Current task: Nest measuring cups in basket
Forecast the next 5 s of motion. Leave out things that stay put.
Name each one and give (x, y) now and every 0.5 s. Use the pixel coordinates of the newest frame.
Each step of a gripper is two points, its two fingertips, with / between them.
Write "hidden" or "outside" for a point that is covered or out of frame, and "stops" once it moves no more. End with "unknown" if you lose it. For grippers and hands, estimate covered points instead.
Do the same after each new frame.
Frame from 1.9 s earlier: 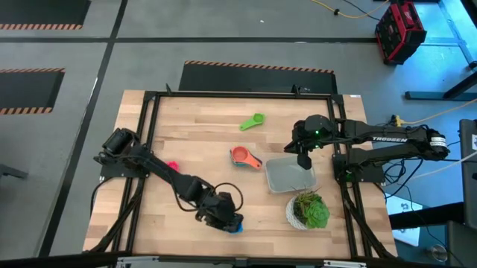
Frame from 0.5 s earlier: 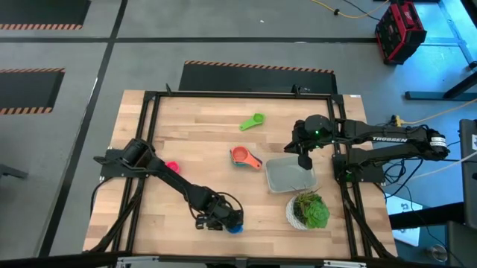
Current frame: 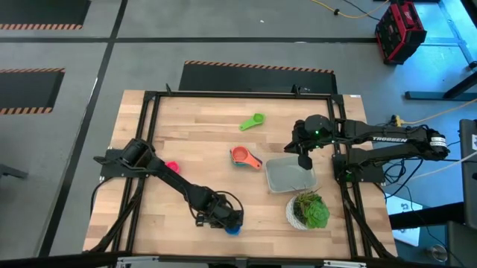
blue measuring cup: (233, 225) (232, 223) (235, 177) (240, 156) (244, 155) stops
robot's left gripper: (226, 227)/(227, 227) (227, 217)/(227, 217) (233, 170)/(233, 171) (241, 144)/(241, 144) (248, 147)/(248, 147) (246, 147)/(246, 147) (243, 147)/(242, 148) (244, 146)/(241, 149) (245, 144)/(243, 148) stops

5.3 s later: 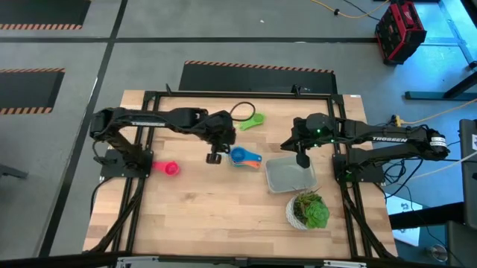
pink measuring cup: (167, 167) (167, 167) (167, 167) (167, 167) (167, 167) (168, 171) (187, 172) (211, 166) (227, 158) (235, 139) (242, 121)
robot's left gripper: (231, 144)/(230, 149) (192, 151)/(191, 156) (180, 158)/(179, 162) (177, 160)/(175, 164) (179, 162)/(176, 166) (179, 165)/(179, 165) (192, 161)/(192, 161) (207, 156)/(207, 156) (226, 148)/(226, 148) (237, 119)/(237, 119) (238, 108)/(238, 108)
robot's right gripper: (281, 148)/(281, 146) (281, 149)/(281, 146) (281, 149)/(281, 147) (281, 149)/(281, 147) (281, 149)/(281, 147) (281, 149)/(281, 147) (281, 149)/(281, 147) (281, 149)/(281, 147) (278, 146)/(278, 144) (262, 137)/(263, 130) (252, 134)/(254, 127)

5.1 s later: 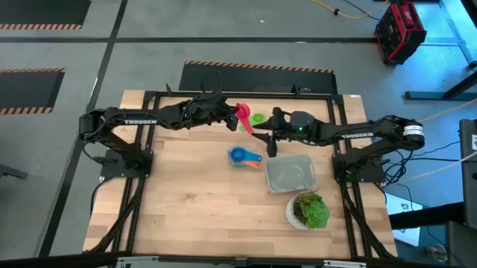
pink measuring cup: (244, 117) (244, 117) (244, 116) (251, 113) (258, 122) (253, 136) (247, 146) (244, 155) stops
robot's left gripper: (238, 108)/(238, 108) (239, 108)/(239, 108) (238, 108)/(239, 108) (237, 109)/(240, 112) (237, 128)/(239, 133) (218, 137)/(219, 141) (208, 135)/(210, 139) stops
robot's right gripper: (252, 134)/(253, 127) (250, 134)/(251, 129) (251, 132)/(251, 131) (256, 130)/(256, 130) (271, 130)/(271, 130) (268, 148)/(268, 148) (260, 160)/(260, 160) (258, 163)/(258, 163) stops

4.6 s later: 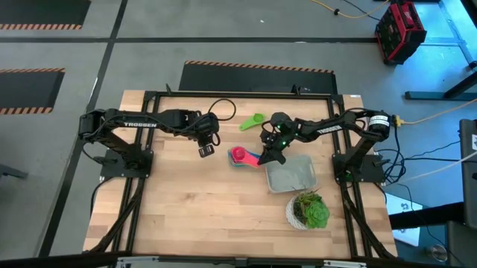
robot's left gripper: (209, 134)/(211, 139) (209, 134)/(211, 139) (209, 134)/(211, 139) (220, 130)/(221, 135) (221, 130)/(223, 134) (221, 130)/(223, 134) (221, 130)/(223, 134) (221, 130)/(223, 134) (237, 123)/(239, 128) (247, 110)/(249, 114) (245, 116)/(247, 119)
robot's right gripper: (258, 164)/(257, 163) (257, 161)/(257, 160) (258, 151)/(258, 151) (254, 138)/(253, 137) (250, 117)/(249, 116) (247, 109)/(246, 108) (259, 90)/(260, 89) (266, 101)/(268, 100) (270, 101)/(271, 100) (278, 101)/(279, 100) (277, 105)/(278, 103)

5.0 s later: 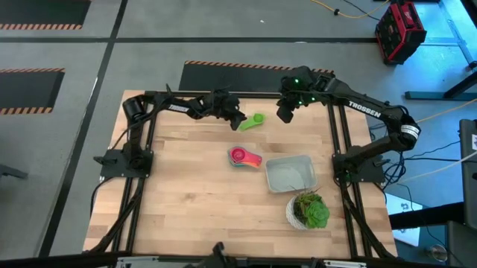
robot's right gripper: (277, 105)/(278, 103) (277, 105)/(278, 103) (273, 105)/(274, 103) (271, 106)/(272, 104) (271, 106)/(272, 104) (265, 109)/(268, 102) (260, 112)/(262, 104) (261, 111)/(267, 105) (260, 115)/(265, 109) (260, 117)/(265, 111) (260, 119)/(265, 114)

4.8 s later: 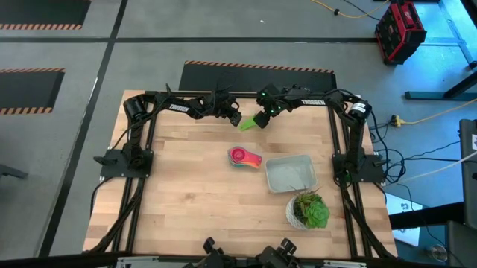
green measuring cup: (253, 121) (252, 119) (251, 120) (250, 120) (246, 121) (244, 140) (242, 157) (242, 159) (240, 160) stops
robot's left gripper: (238, 111)/(241, 114) (238, 111)/(241, 114) (240, 110)/(243, 112) (234, 106)/(236, 109) (213, 113)/(214, 117) (213, 119)/(214, 123) (216, 128)/(217, 133) stops
robot's right gripper: (260, 117)/(265, 112) (260, 120)/(265, 115) (261, 118)/(262, 116) (258, 114)/(258, 113) (252, 112)/(252, 110) (246, 127)/(246, 126) (240, 144)/(239, 143) (240, 149)/(240, 147) stops

